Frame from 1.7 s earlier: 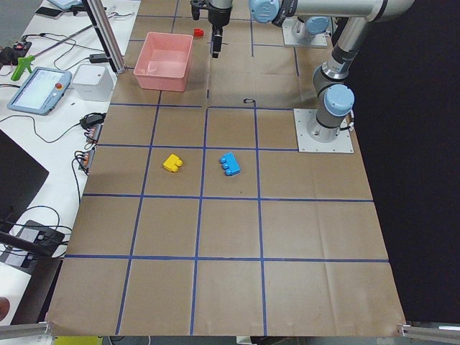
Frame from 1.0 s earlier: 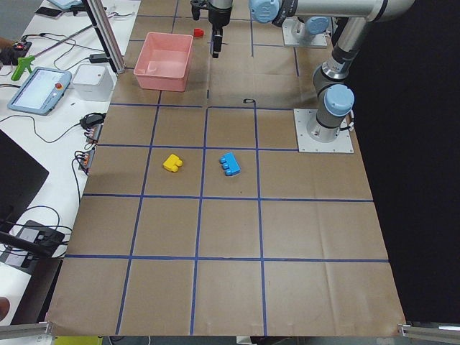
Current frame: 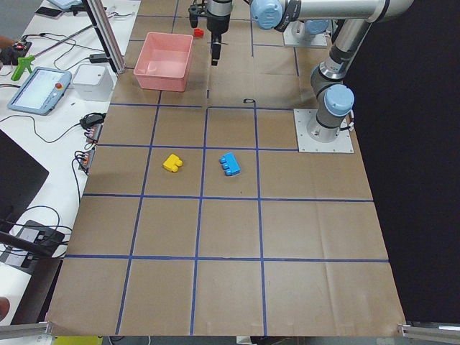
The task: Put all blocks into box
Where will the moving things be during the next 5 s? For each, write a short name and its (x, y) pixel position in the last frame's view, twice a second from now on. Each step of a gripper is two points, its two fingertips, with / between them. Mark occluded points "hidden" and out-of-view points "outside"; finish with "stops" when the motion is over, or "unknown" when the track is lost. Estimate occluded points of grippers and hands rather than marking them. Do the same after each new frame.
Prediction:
robot's left gripper: (214, 65)/(214, 50) (216, 92)/(219, 75) (221, 113)/(233, 97) (229, 119)/(248, 108) (224, 129)/(245, 120) (216, 146)/(235, 138) (215, 157)/(233, 149) (218, 161)/(236, 154) (221, 164)/(239, 157) (222, 165)/(239, 159) (223, 165)/(236, 161)
robot's right gripper: outside outside outside outside outside outside (220, 1)/outside (224, 5)/outside (226, 8)/(229, 1) stops

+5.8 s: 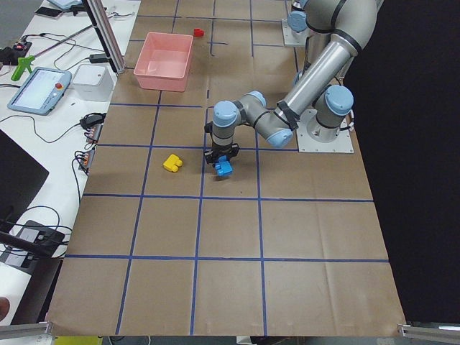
blue block: (223, 165) (209, 145) (196, 123) (182, 98) (169, 72) (163, 55) (164, 49) (167, 65) (168, 73) (168, 73) hidden
green block: hidden hidden (161, 36) (164, 50) (167, 64) (168, 70) (168, 70) (168, 69) (168, 69) (168, 69) hidden
robot's left gripper: (213, 165)/(226, 162) (198, 151)/(211, 144) (188, 128)/(196, 116) (177, 107)/(181, 95) (165, 83)/(165, 72) (161, 56)/(161, 47) (163, 60)/(162, 51) (162, 65)/(162, 53) (159, 51)/(158, 37) (152, 67)/(153, 51) (148, 105)/(147, 88)
robot's right gripper: outside (183, 20)/(179, 16) (160, 47)/(154, 43) (166, 52)/(159, 47) (174, 34)/(167, 27) (180, 7)/outside (188, 17)/(186, 8) (194, 30)/(194, 20) (200, 38)/(201, 30) (201, 39)/(202, 33) (199, 35)/(199, 31)

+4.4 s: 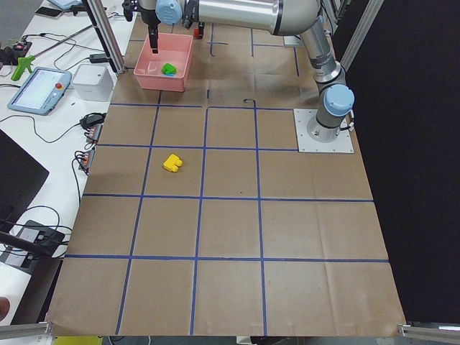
yellow block: (172, 163) (172, 163) (172, 163) (172, 163) (172, 163) (172, 164) (172, 164) (171, 164) (169, 163) (160, 136) (152, 104)
red block: (198, 32) (194, 26) (185, 27) (174, 33) (162, 38) (163, 45) (165, 51) (165, 51) (165, 51) hidden hidden
robot's left gripper: (154, 62)/(154, 47) (148, 100)/(147, 83) (154, 135)/(145, 117) (165, 146)/(148, 134) (175, 155)/(157, 146) (183, 163)/(166, 154) (184, 168)/(167, 160) (182, 168)/(169, 161) (178, 165)/(167, 159) (169, 145)/(158, 137) (162, 112)/(155, 102)
robot's right gripper: (201, 40)/(202, 32) (200, 36)/(200, 32) (186, 15)/(186, 11) (171, 30)/(169, 26) (166, 46)/(164, 42) (171, 47)/(166, 37) (182, 29)/(178, 18) (206, 2)/outside (229, 1)/outside (234, 0)/outside (235, 1)/outside

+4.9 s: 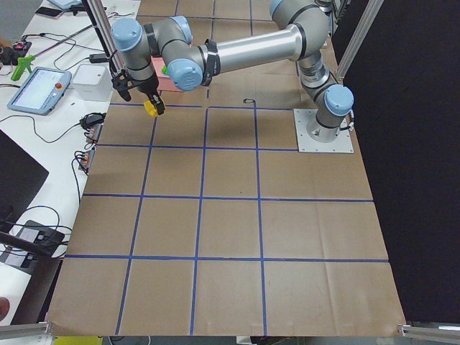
yellow block: (152, 107) (156, 79) (159, 60) (155, 63) (152, 66) (149, 68) stops
robot's left gripper: (162, 116)/(155, 106) (162, 78)/(159, 68) (165, 58)/(164, 49) (165, 65)/(164, 57) (163, 65)/(162, 54) (162, 54)/(159, 41) (175, 57)/(174, 43) (193, 57)/(197, 43) (205, 59)/(210, 45) stops

